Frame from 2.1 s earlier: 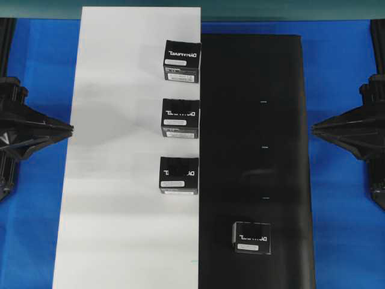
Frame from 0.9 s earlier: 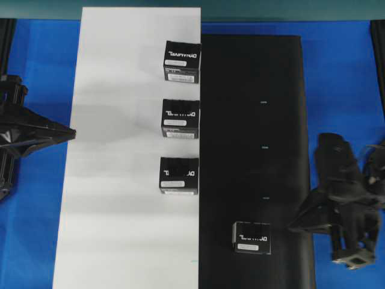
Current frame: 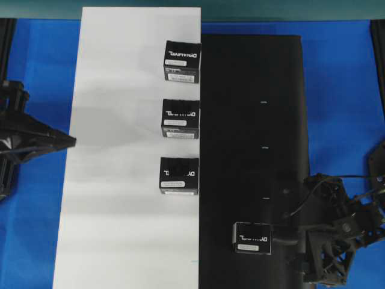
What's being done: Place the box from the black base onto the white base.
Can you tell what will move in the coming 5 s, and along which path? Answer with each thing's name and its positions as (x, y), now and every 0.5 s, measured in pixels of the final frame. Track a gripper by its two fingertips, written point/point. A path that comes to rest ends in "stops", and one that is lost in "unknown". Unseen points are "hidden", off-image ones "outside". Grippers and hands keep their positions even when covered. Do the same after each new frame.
black Dynamixel box: (251, 238) (251, 238) (251, 238) (250, 238) (249, 237) (248, 237) (248, 237) (248, 235) (247, 227) (225, 238) hidden
robot's left gripper: (62, 136)/(62, 136) (60, 137)/(60, 137) (59, 137)/(59, 137) (59, 137)/(59, 137) (59, 137)/(59, 137) (59, 137)/(59, 137) (59, 137)/(59, 137) (59, 137)/(59, 137) (60, 137)/(60, 137) (52, 138)/(52, 138) (45, 140)/(45, 140)
robot's right gripper: (287, 266)/(286, 217) (273, 269)/(273, 220) (272, 268)/(272, 221) (268, 263)/(269, 217) (250, 261)/(251, 215) (246, 264)/(246, 219) (242, 264)/(241, 222) (244, 257)/(243, 227) (245, 250)/(246, 217) (209, 268)/(210, 231) (177, 265)/(181, 228)

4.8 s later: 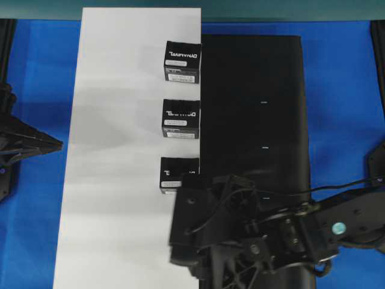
robot's left gripper: (45, 139)/(45, 139) (44, 141)/(44, 141) (38, 143)/(38, 143) (38, 143)/(38, 143) (38, 143)/(38, 143) (34, 142)/(34, 142) (32, 142)/(32, 142) (32, 143)/(32, 143) (27, 145)/(27, 145) (11, 137)/(11, 137) (10, 137)/(10, 137)
robot's right gripper: (186, 262)/(189, 225) (174, 264)/(178, 229) (174, 264)/(178, 229) (171, 269)/(174, 229) (166, 278)/(169, 223) (169, 275)/(172, 217) (194, 263)/(194, 198) (256, 196)/(256, 135) (310, 160)/(310, 106) (336, 154)/(335, 103) (342, 157)/(340, 107)

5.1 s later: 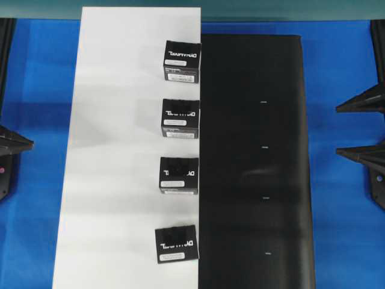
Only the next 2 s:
robot's left gripper: (11, 137)/(11, 137) (9, 137)/(9, 137) (4, 133)/(4, 133) stops
robot's right gripper: (342, 157)/(340, 107) (342, 158)/(340, 109) (345, 166)/(338, 115) (350, 163)/(346, 114) (353, 162)/(349, 112)

